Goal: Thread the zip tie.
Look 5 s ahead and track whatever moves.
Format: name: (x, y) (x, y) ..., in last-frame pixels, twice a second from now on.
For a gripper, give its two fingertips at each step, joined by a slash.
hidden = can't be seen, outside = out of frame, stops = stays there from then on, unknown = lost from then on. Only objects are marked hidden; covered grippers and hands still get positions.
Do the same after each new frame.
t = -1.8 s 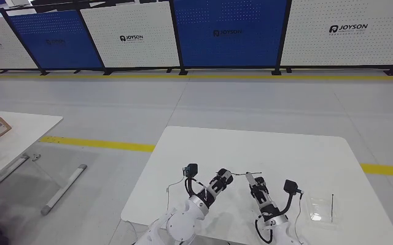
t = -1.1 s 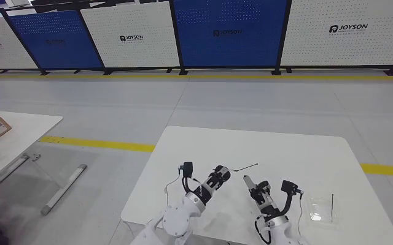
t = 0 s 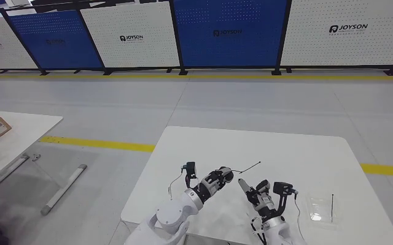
robot's right gripper: (239, 180)/(260, 182) (240, 179)/(264, 181) (236, 180)/(261, 181) (234, 181)/(260, 181) (235, 180)/(260, 181) (236, 177)/(251, 176) (237, 174)/(247, 174) (239, 174)/(242, 174) (240, 175)/(240, 175) (237, 175)/(245, 174) (238, 173)/(246, 173)

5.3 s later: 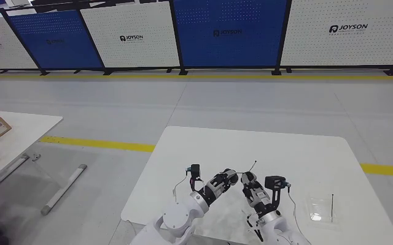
black zip tie: (249, 171) (253, 169) (253, 170) (253, 170) (251, 171) (249, 171) (249, 171) (247, 172) (246, 172) (245, 173) (242, 175)

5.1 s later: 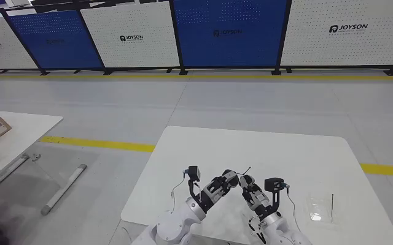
black zip tie: (235, 173) (235, 174) (235, 178) (236, 180) (233, 170) (229, 167) (227, 167) (228, 169) (223, 166) (211, 164) (204, 164)
black zip tie: (242, 176) (240, 178) (239, 183) (239, 184) (241, 171) (236, 168) (235, 168) (235, 170) (230, 168) (218, 165) (211, 165)
robot's left gripper: (235, 171)/(235, 171) (236, 172)/(236, 172) (237, 175)/(237, 175) (239, 178)/(239, 178) (232, 168)/(232, 168) (228, 164)/(228, 164) (226, 164)/(226, 164) (228, 167)/(228, 167) (224, 164)/(224, 164) (210, 161)/(210, 160) (205, 160)/(205, 160)
robot's right gripper: (240, 177)/(240, 177) (240, 177)/(240, 177) (239, 177)/(240, 177) (239, 177)/(239, 177) (235, 179)/(247, 176) (239, 182)/(260, 178) (263, 174)/(277, 173) (288, 175)/(297, 178) (317, 170)/(316, 176) (366, 171)/(350, 180) (369, 171)/(352, 180)

